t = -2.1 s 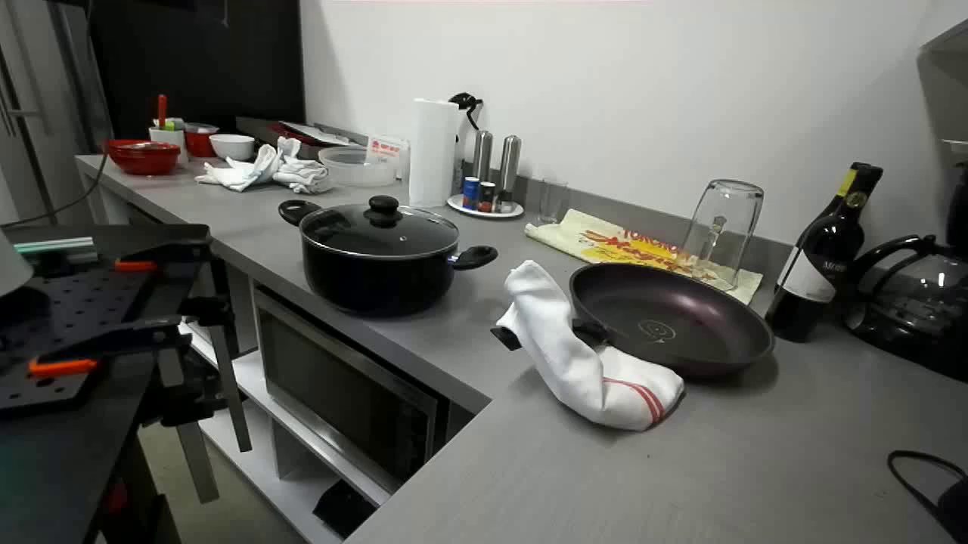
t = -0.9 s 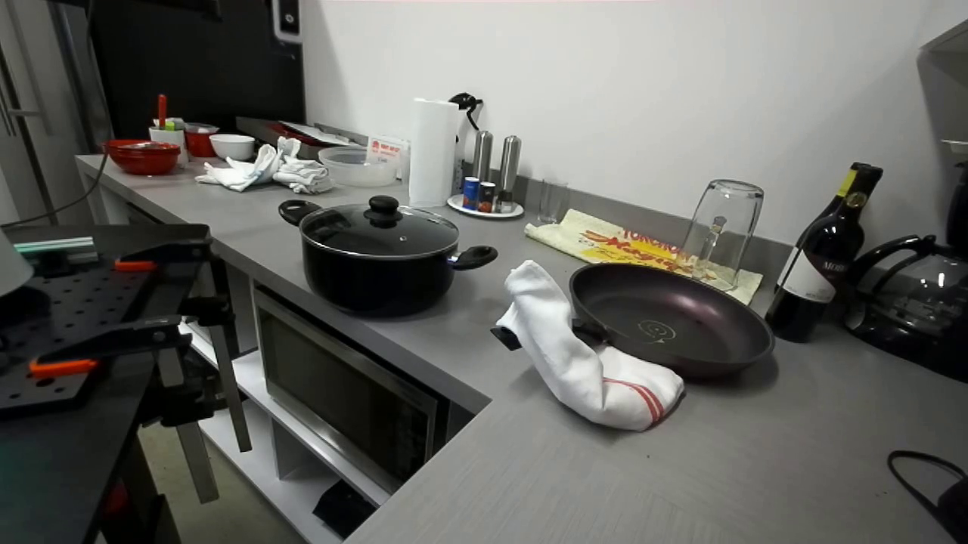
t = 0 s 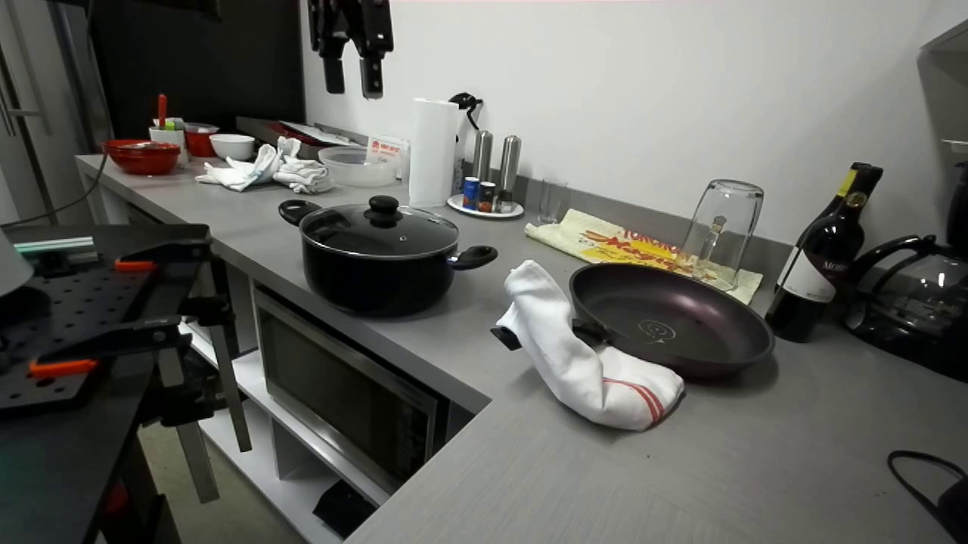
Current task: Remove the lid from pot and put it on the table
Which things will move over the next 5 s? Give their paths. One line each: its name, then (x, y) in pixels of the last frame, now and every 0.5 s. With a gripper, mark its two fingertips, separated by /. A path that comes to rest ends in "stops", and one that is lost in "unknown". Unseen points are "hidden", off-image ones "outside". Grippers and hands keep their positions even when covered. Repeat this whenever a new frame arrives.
glass lid with black knob: (380, 228) (380, 228) (380, 228) (380, 228) (380, 228) (380, 228) (378, 228) (374, 227) (375, 224) (386, 207) (386, 193)
gripper: (375, 101)/(340, 97) (398, 118)/(359, 108) (420, 149)/(380, 136) (414, 176)/(375, 159) (402, 195)/(365, 176) (393, 208)/(357, 187) (389, 214)/(358, 195) (385, 214)/(366, 203) (387, 212)/(368, 201) (399, 191)/(379, 182) (396, 180)/(375, 171)

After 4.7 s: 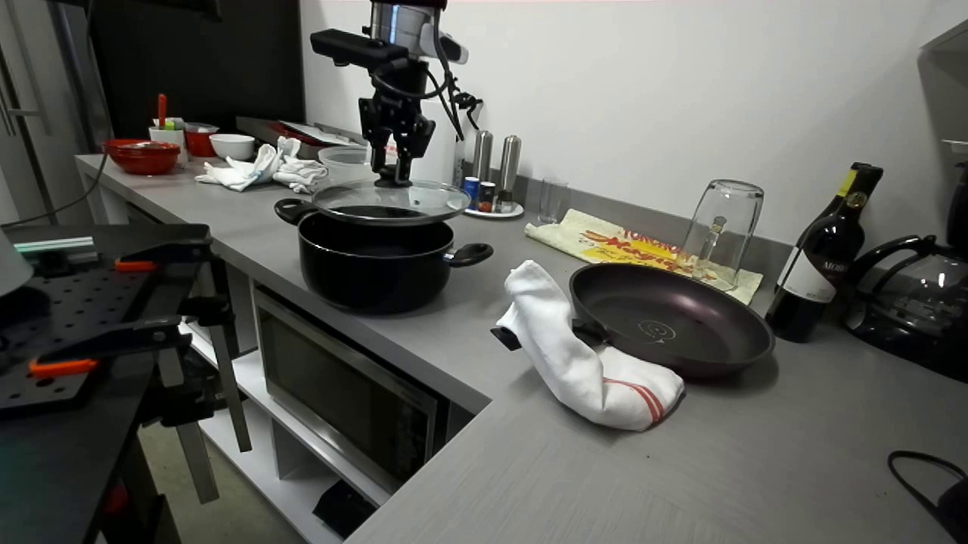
glass lid with black knob: (390, 198) (382, 188) (393, 180) (406, 172) (408, 168) (401, 174) (394, 185) (390, 201) (385, 216) (383, 220) (381, 224)
gripper: (401, 184)/(380, 175) (392, 174)/(370, 167) (395, 154)/(373, 149) (415, 149)/(393, 146) (420, 156)/(398, 152) (408, 157)/(388, 154) (404, 171)/(384, 167) (402, 192)/(383, 187) (397, 207)/(377, 201) stops

